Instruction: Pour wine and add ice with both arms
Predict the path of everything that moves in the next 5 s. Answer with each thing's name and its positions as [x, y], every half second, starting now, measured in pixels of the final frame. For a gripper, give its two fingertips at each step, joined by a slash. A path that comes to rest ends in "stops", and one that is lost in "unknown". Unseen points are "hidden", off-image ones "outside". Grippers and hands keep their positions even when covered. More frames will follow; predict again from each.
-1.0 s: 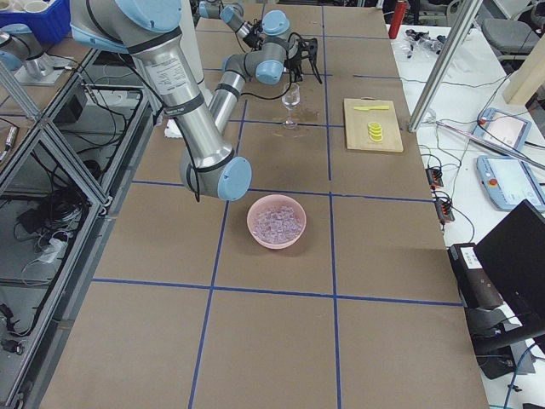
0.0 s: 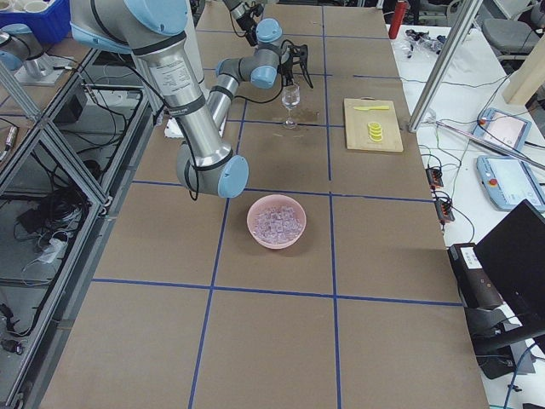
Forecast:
clear ice cube: [289, 86] [290, 96] [290, 103] [290, 104] [290, 104] [290, 104] hidden hidden hidden [290, 104] [290, 104]
robot's left gripper: [263, 45]/[259, 52] [257, 41]/[253, 49] [257, 36]/[252, 44] [269, 24]/[262, 32] [284, 9]/[275, 18] outside/[296, 9] outside/[306, 6] outside outside outside outside/[304, 1]
robot's right gripper: [291, 80]/[291, 84] [292, 80]/[291, 85] [292, 71]/[291, 88] [296, 65]/[294, 85] [303, 65]/[301, 85] [315, 75]/[314, 94] [324, 101]/[327, 120] [325, 151]/[333, 170] [313, 202]/[323, 228] [298, 233]/[304, 262] [295, 249]/[301, 280]

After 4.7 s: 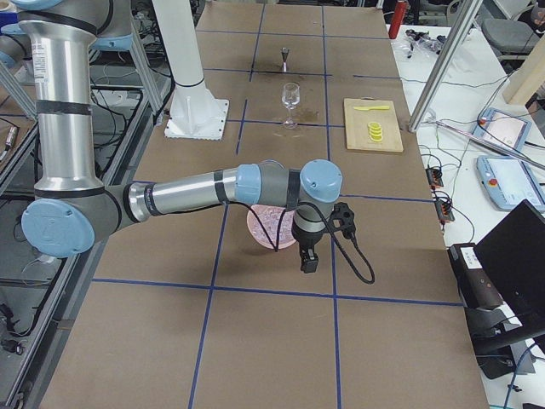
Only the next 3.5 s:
robot's right gripper: [297, 238]/[304, 268] [294, 258]/[298, 289] [297, 269]/[300, 301] [307, 267]/[309, 298] [312, 267]/[313, 298] stops

